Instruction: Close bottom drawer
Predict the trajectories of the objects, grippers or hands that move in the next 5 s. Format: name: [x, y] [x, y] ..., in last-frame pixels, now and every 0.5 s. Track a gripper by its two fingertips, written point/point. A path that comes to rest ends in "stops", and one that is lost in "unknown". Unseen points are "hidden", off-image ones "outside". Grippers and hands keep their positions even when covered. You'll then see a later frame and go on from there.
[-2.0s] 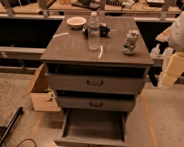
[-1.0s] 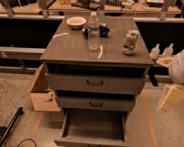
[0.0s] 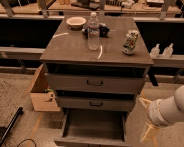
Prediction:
white robot gripper with tan fingers: [139, 98]/[142, 141] [139, 102]/[139, 144] [135, 113]/[135, 146] [123, 118]/[123, 146] [117, 124]/[118, 146] [116, 123]/[117, 146] [114, 121]/[113, 146] [113, 119]/[111, 146] [112, 118]/[110, 146] [112, 119]/[110, 146] [111, 121]/[110, 146]

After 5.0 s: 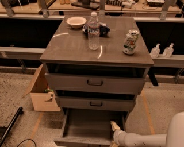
grey drawer with black handle: [94, 129] [94, 129] [94, 129] [94, 128] [94, 126] [94, 125] [94, 124] [94, 123] [94, 122] stops
white robot gripper with tan fingers: [111, 121]/[110, 146] [111, 122]/[109, 146] [111, 121]/[109, 146] [110, 119]/[108, 146] [109, 117]/[107, 144] [109, 117]/[107, 143] [109, 116]/[107, 141] [109, 115]/[108, 139] [111, 117]/[109, 137] [112, 119]/[111, 134] [112, 125]/[112, 131]

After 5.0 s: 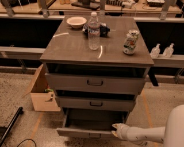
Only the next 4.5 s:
grey drawer with black handle: [94, 121] [94, 121] [94, 121] [94, 121] [94, 120] [94, 118] [95, 117] [95, 114] [95, 112] [95, 111]
white robot gripper with tan fingers: [112, 125]/[112, 131] [110, 130]/[110, 134] [110, 133]/[109, 136] [110, 136]/[109, 138] [108, 135]/[108, 137] [106, 132]/[106, 134] [105, 129]/[104, 131] [104, 125]/[104, 127] [104, 123]/[104, 125] [104, 122]/[104, 124]

